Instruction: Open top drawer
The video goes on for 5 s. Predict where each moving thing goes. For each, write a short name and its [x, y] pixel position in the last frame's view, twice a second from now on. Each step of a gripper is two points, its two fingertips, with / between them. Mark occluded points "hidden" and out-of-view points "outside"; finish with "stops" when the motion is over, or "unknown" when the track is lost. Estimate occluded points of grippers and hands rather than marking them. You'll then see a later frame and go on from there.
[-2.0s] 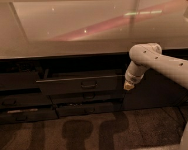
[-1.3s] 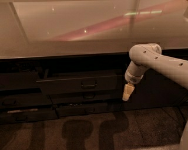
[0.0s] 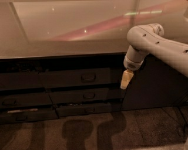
robot gripper with yellow fingers: [123, 88]/[123, 87] [122, 90]/[121, 88] [123, 89]/[123, 88] [123, 90]/[123, 88] [125, 90]/[124, 88] [125, 90]/[125, 89] [126, 94]/[125, 92] [125, 96]/[124, 94] [124, 94]/[124, 92] [123, 87]/[123, 86] [122, 84]/[122, 82]

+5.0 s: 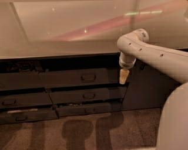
robot gripper with yellow fingers: [122, 84]/[122, 82] [123, 86]/[122, 85] [124, 89]/[124, 87] [124, 88]/[123, 87] [124, 88]/[123, 86] [124, 88]/[123, 86] [124, 87]/[123, 85] [124, 87]/[124, 86] [125, 88]/[124, 86] [125, 89]/[125, 87] [126, 89]/[125, 87]

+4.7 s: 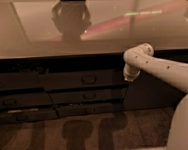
wide dark gray drawer with metal handle: [85, 78] [85, 79] [85, 79] [86, 80] [86, 81] [86, 81] [86, 81] [87, 82] stops
robot gripper with yellow fingers: [125, 89]/[125, 87] [126, 89]/[126, 87] [127, 88]/[126, 86] [127, 87]/[127, 85] [128, 88]/[127, 86] [128, 88]/[127, 86] [128, 89]/[128, 87] [129, 90]/[128, 88] [129, 91]/[129, 89] [130, 92]/[129, 90] [130, 93]/[130, 91]

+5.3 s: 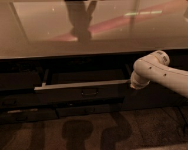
robot gripper with yellow fingers: [130, 94]/[130, 92] [131, 94]/[130, 92] [136, 87]/[135, 85] [141, 80]/[140, 78] [144, 79]/[143, 76] [143, 79]/[143, 76] [140, 78]/[140, 76] [139, 77]/[138, 75] [135, 72]/[134, 69] [129, 67]/[128, 65] [121, 68]/[121, 65]

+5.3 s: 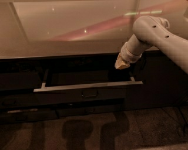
wide dark gray drawer with metal handle: [88, 84] [88, 84] [88, 84] [88, 84] [88, 85] [88, 86] [88, 86] [88, 86] [88, 88] [88, 90] [89, 91]
robot gripper with yellow fingers: [116, 68]/[115, 66] [121, 71]/[120, 69] [124, 74]/[123, 71] [125, 79]/[124, 76] [125, 83]/[124, 81] [124, 86]/[123, 83] [124, 86]/[123, 83] [124, 87]/[124, 84] [125, 90]/[125, 88] [125, 93]/[125, 91] [125, 94]/[125, 92]

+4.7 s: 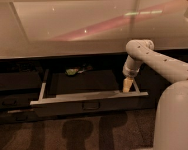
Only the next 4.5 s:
wide dark gray drawer with metal handle: [88, 90] [89, 91] [89, 92] [89, 92] [89, 93] [89, 93] [89, 95] [89, 102] [90, 108] [90, 108]
robot gripper with yellow fingers: [125, 93]/[125, 91] [125, 94]/[125, 92] [125, 96]/[125, 94] [125, 97]/[124, 95] [125, 99]/[124, 97] [124, 100]/[124, 98] [125, 106]/[124, 104] [127, 114]/[126, 112] [127, 120]/[127, 118] [128, 121]/[127, 118]

